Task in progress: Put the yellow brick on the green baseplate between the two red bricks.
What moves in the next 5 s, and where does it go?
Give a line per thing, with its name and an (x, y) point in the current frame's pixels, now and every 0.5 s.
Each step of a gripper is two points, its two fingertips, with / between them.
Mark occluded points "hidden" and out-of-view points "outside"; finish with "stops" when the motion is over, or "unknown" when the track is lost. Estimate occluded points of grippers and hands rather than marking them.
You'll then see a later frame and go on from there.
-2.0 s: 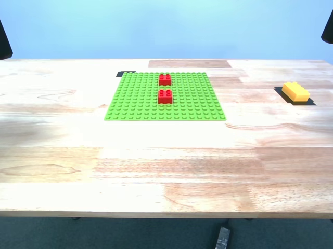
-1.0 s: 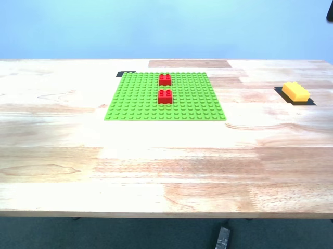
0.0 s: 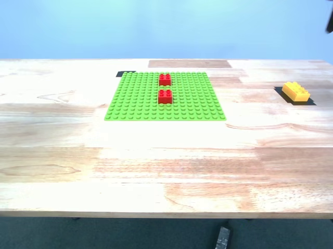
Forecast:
yellow brick: (296, 92) (296, 92) (296, 92) (296, 92) (296, 92) (290, 81) (284, 69) (266, 52) (207, 26) (170, 54) (169, 80)
right gripper: (328, 32)/(332, 32) (297, 74)/(316, 74) (288, 90)/(308, 89) (288, 90)/(303, 88) (288, 90)/(301, 87) (282, 79)/(295, 76) (276, 69)/(288, 65) (259, 53)/(270, 49) (203, 30)/(208, 26) (168, 59)/(170, 53) (167, 84)/(169, 78)

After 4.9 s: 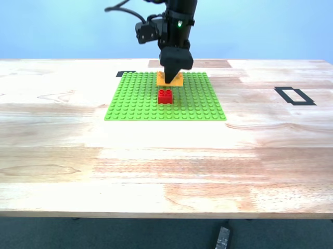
yellow brick: (170, 79) (168, 85) (167, 85) (166, 86) stops
right gripper: (168, 83)/(169, 77) (166, 89)/(168, 82) (165, 90)/(167, 83) (165, 92)/(166, 84) (163, 87)/(165, 80) (161, 80)/(163, 74) (163, 78)/(164, 74) (163, 85)/(164, 82) (163, 84)/(164, 82) outside outside

